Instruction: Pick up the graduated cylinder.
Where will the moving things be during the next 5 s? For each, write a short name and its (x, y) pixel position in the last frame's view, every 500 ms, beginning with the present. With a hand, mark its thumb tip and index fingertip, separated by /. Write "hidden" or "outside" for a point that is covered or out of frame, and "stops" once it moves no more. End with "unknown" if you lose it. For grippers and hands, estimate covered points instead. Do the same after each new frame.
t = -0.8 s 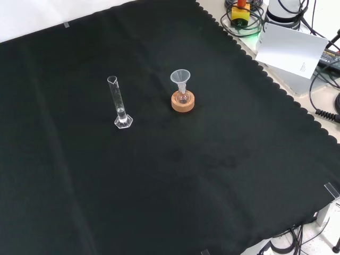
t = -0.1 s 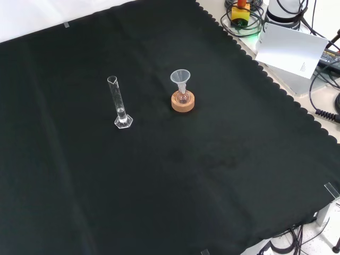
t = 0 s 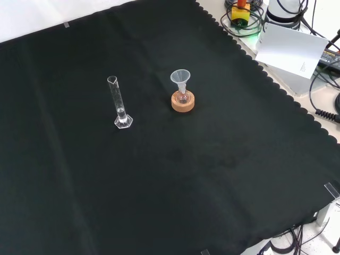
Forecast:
white five-fingered robot hand: outside outside outside (144, 24)/(110, 17) (140, 38)/(105, 31) (139, 63)/(102, 61) (135, 79)/(99, 76) (135, 87)/(99, 85) (134, 92)/(100, 91) (131, 97)/(99, 97) (131, 99)/(99, 98)

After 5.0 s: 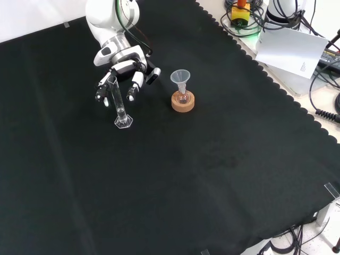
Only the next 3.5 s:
clear glass graduated cylinder: (118, 104) (118, 104) (118, 104) (119, 103) (120, 103) (121, 101) (122, 94) (122, 79)
white five-fingered robot hand: (131, 99)/(99, 98) (131, 101)/(101, 102) (131, 103)/(104, 104) (129, 103)/(107, 105) (128, 104)/(110, 106) (127, 104)/(113, 106) (128, 99)/(115, 100) (129, 85)/(116, 85)

